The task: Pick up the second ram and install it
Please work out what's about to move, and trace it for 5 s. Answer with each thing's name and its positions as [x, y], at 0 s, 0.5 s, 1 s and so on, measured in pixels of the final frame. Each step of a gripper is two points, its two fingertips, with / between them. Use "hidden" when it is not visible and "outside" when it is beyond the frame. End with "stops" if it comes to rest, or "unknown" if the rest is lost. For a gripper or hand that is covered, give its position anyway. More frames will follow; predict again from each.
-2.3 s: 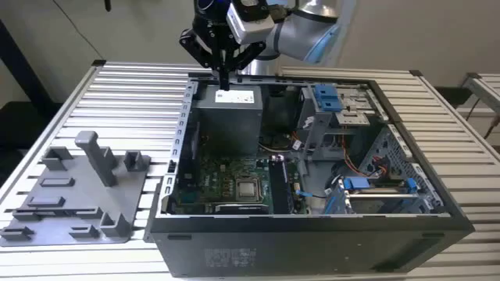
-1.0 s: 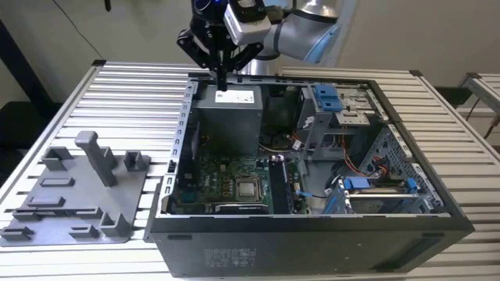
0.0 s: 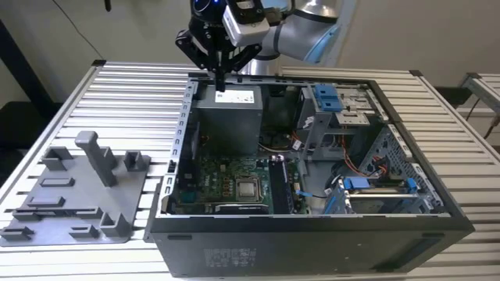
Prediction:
gripper: [220, 88]/[219, 88] [219, 88]/[218, 88] [218, 89]/[218, 89] [217, 89]/[217, 89] [216, 89]/[216, 89] [215, 89]/[215, 89] [214, 89]/[214, 89] [214, 89]/[213, 89] [210, 89]/[210, 89] [204, 89]/[204, 89] [198, 89]/[198, 89]

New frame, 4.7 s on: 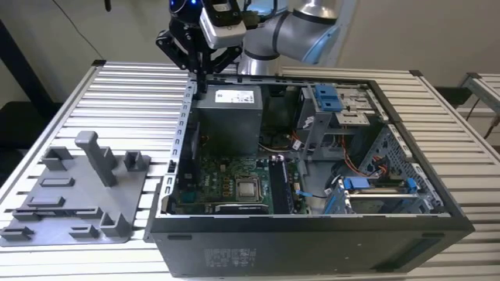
gripper: [202, 89]/[201, 89] [195, 89]/[195, 89] [189, 89]/[189, 89] [184, 89]/[184, 89] [179, 89]/[179, 89] [175, 89]/[174, 89] [171, 89]/[171, 89] [168, 89]/[167, 89] [165, 89]/[164, 89] [161, 89]/[161, 89] [157, 89]/[157, 89]

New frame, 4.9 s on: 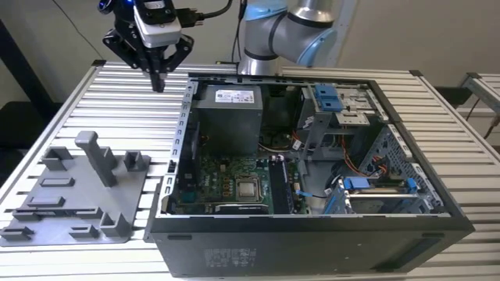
gripper: [158, 89]/[158, 89] [155, 89]/[154, 89] [151, 89]/[150, 89] [147, 89]/[147, 89] [143, 89]/[143, 89] [139, 89]/[139, 89] [135, 89]/[134, 89] [130, 89]/[130, 89] [125, 89]/[125, 89] [118, 89]/[118, 89] [111, 89]/[111, 88]

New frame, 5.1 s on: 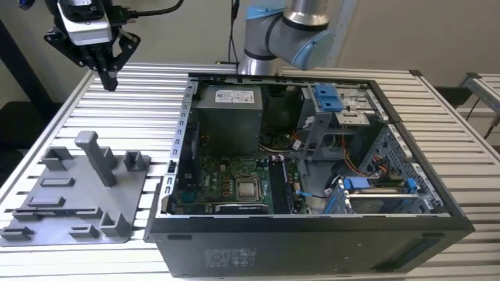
gripper: [110, 88]/[109, 88] [102, 88]/[102, 88] [95, 88]/[95, 88] [88, 88]/[87, 88] [82, 88]/[82, 88] [72, 88]/[72, 88] [61, 88]/[61, 88] [52, 88]/[52, 88] [52, 88]/[52, 88] [51, 92]/[50, 92] [48, 98]/[48, 98]

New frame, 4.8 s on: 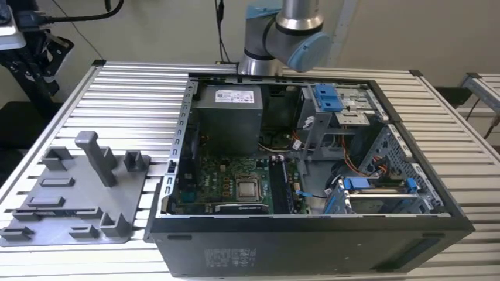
gripper: [49, 95]/[49, 95] [47, 101]/[46, 101] [42, 106]/[42, 106] [36, 111]/[36, 111] [35, 115]/[34, 115] [33, 116]/[33, 116] [30, 120]/[30, 120] [27, 124]/[26, 124] [24, 129]/[24, 129] [20, 137]/[20, 137] [17, 143]/[16, 143]

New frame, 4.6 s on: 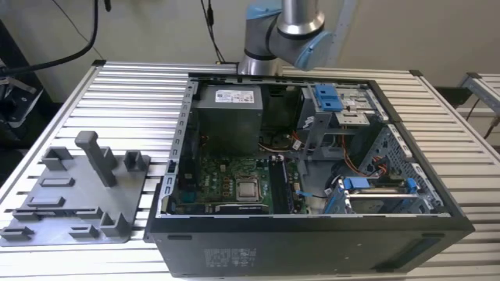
gripper: [19, 138]/[19, 138] [17, 144]/[16, 144] [15, 147]/[15, 147] [13, 150]/[12, 150] stops

